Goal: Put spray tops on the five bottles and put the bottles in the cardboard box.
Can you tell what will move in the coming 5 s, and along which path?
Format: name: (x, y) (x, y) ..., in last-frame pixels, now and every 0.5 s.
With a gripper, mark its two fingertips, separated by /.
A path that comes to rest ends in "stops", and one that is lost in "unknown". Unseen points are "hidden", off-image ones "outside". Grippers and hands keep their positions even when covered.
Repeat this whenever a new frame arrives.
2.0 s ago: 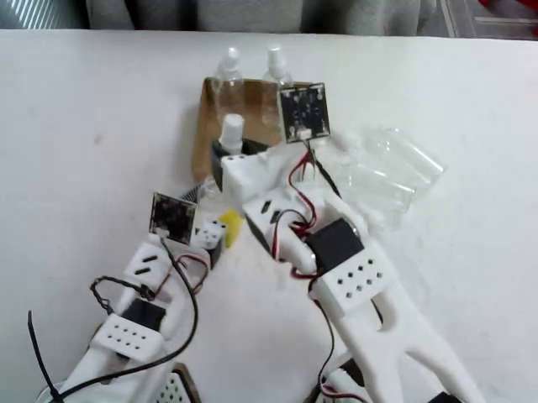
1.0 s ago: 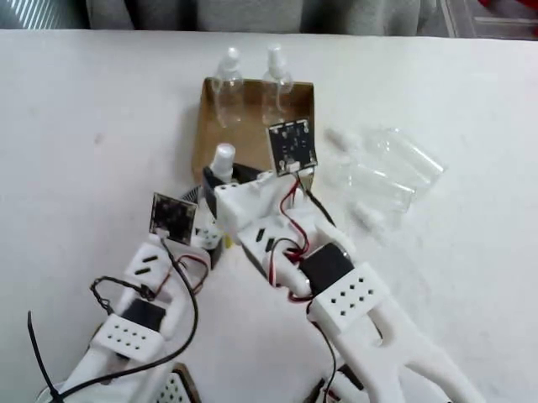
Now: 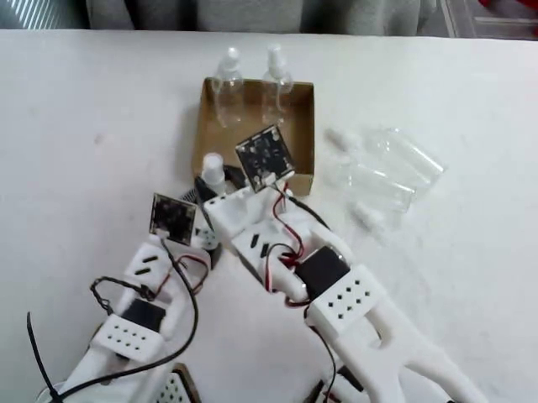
clear plastic bottle: (212, 211) (212, 211) (213, 212) (212, 214) (211, 213) (212, 210) (203, 200) (182, 183) (176, 177) (184, 178) (207, 148)
white spray top: (214, 172) (214, 174) (213, 178) (214, 182) (214, 179) (216, 175) (205, 167) (168, 150) (154, 141) (155, 135) (188, 118)
left gripper: (203, 185)/(241, 199) (205, 185)/(243, 200) (206, 185)/(244, 200) (204, 186)/(242, 201) (204, 186)/(242, 200) (204, 184)/(244, 196) (193, 171)/(237, 181) (161, 157)/(209, 156) (154, 156)/(200, 149) (163, 160)/(205, 149) (179, 122)/(233, 128)
right gripper: (198, 177)/(224, 166) (198, 180)/(224, 168) (199, 190)/(225, 175) (199, 192)/(226, 176) (195, 190)/(244, 165) (218, 186)/(292, 153) (287, 187)/(362, 177) (316, 192)/(388, 195) (314, 195)/(386, 199) (314, 195)/(386, 199) (316, 221)/(384, 217)

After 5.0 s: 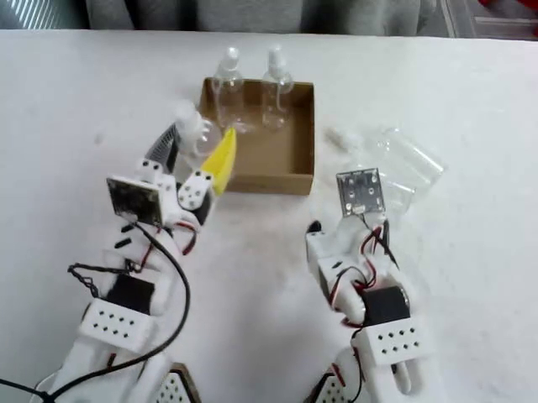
clear plastic bottle: (207, 148) (219, 123) (225, 110) (225, 115) (226, 118) (226, 117) (225, 119) (224, 119) (224, 123) stops
white spray top: (188, 118) (209, 90) (221, 74) (223, 79) (225, 82) (225, 81) (224, 82) (223, 82) (226, 88) (229, 94) (224, 92)
left gripper: (179, 122)/(233, 128) (198, 94)/(245, 103) (209, 79)/(252, 90) (209, 85)/(250, 93) (211, 89)/(251, 96) (211, 88)/(251, 95) (209, 91)/(249, 98) (208, 91)/(248, 98) (208, 94)/(254, 106) (207, 97)/(261, 115) (199, 96)/(254, 112)
right gripper: (316, 221)/(384, 217) (317, 231)/(383, 225) (317, 238)/(382, 230) stops

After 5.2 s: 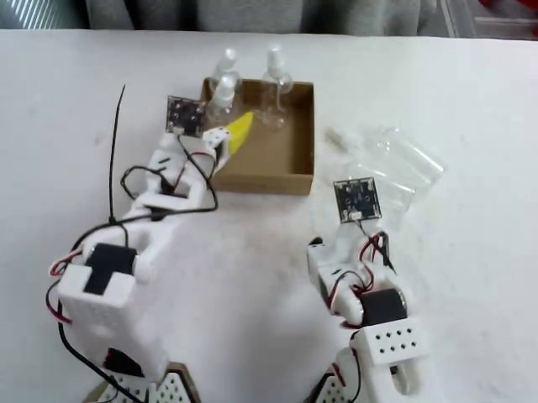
left gripper: (198, 97)/(252, 112) (189, 107)/(248, 126) (172, 134)/(240, 150) (153, 181)/(224, 198) (140, 212)/(200, 219) (146, 222)/(174, 229) (149, 228)/(162, 234) (151, 231)/(162, 239) stops
right gripper: (317, 238)/(382, 230) (317, 238)/(382, 230) (317, 238)/(382, 230) (317, 241)/(381, 233) (329, 239)/(393, 233) (365, 215)/(424, 209) (372, 220)/(422, 200) (356, 238)/(396, 212) (349, 235)/(381, 212) (339, 228)/(365, 211) (328, 221)/(349, 210)

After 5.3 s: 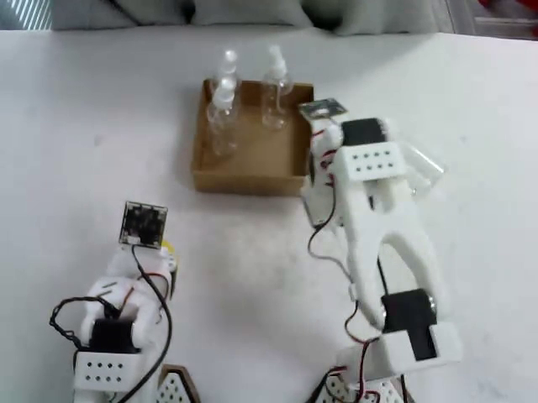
white spray top: (336, 220) (291, 233) (245, 245) (251, 248) stops
left gripper: (151, 232)/(162, 240) (151, 232)/(162, 240) (151, 232)/(162, 240) (160, 234)/(169, 242) (167, 216)/(177, 217) (180, 214)/(191, 216) (213, 220)/(230, 222) (236, 222)/(260, 222) (238, 222)/(266, 220) (235, 225)/(263, 223) (231, 233)/(259, 231)
right gripper: (322, 217)/(340, 209) (277, 231)/(298, 221) (231, 244)/(256, 233) (264, 230)/(292, 217) (297, 218)/(328, 209) (306, 209)/(339, 202) (323, 204)/(358, 201) (342, 205)/(377, 205) (347, 213)/(382, 212) (344, 221)/(379, 216) (338, 222)/(373, 216)

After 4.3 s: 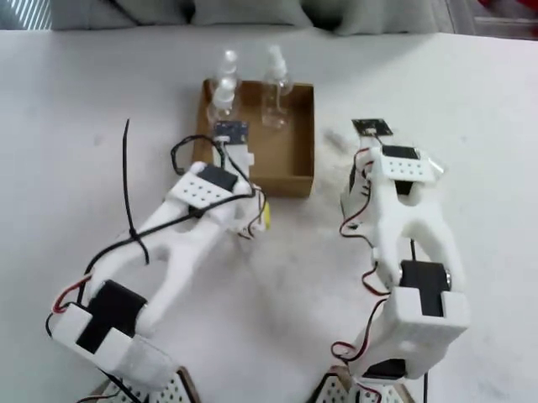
white spray top: (251, 248) (251, 248) (251, 248) (251, 248) (252, 248) (253, 247) (255, 247) (228, 242) (192, 236) stops
left gripper: (238, 223)/(266, 222) (230, 227)/(257, 224) (235, 246)/(266, 245) (231, 251)/(263, 254) (237, 245)/(266, 246) (243, 243)/(265, 244) (248, 241)/(264, 241) (222, 232)/(237, 233) (187, 222)/(204, 222) stops
right gripper: (346, 220)/(382, 216) (339, 222)/(375, 216) (337, 224)/(373, 216) (335, 228)/(372, 219) (335, 228)/(371, 219) (334, 228)/(371, 219) (333, 228)/(370, 218) (344, 222)/(381, 206) (357, 216)/(394, 190) (357, 200)/(375, 166) (352, 188)/(364, 156)

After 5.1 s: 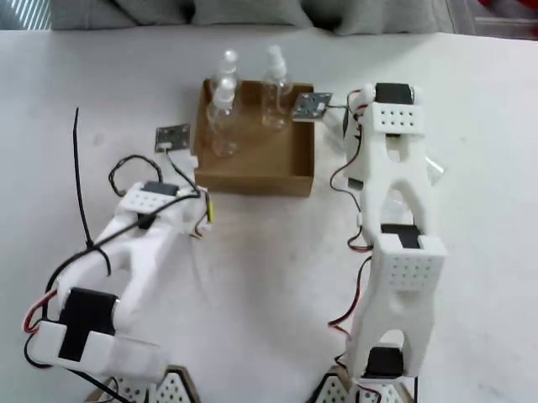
clear plastic bottle: (376, 187) (374, 192) (374, 194) (381, 181) hidden hidden (350, 207) (345, 201) (340, 193) (340, 182) (343, 174)
right gripper: (351, 186)/(362, 154) (347, 196)/(356, 168) (346, 193)/(356, 171) (351, 170)/(368, 150) (353, 180)/(376, 172) (349, 185)/(375, 185) (336, 182)/(364, 184) (326, 172)/(358, 174) (321, 162)/(356, 163) (322, 151)/(358, 153) (329, 143)/(367, 147)

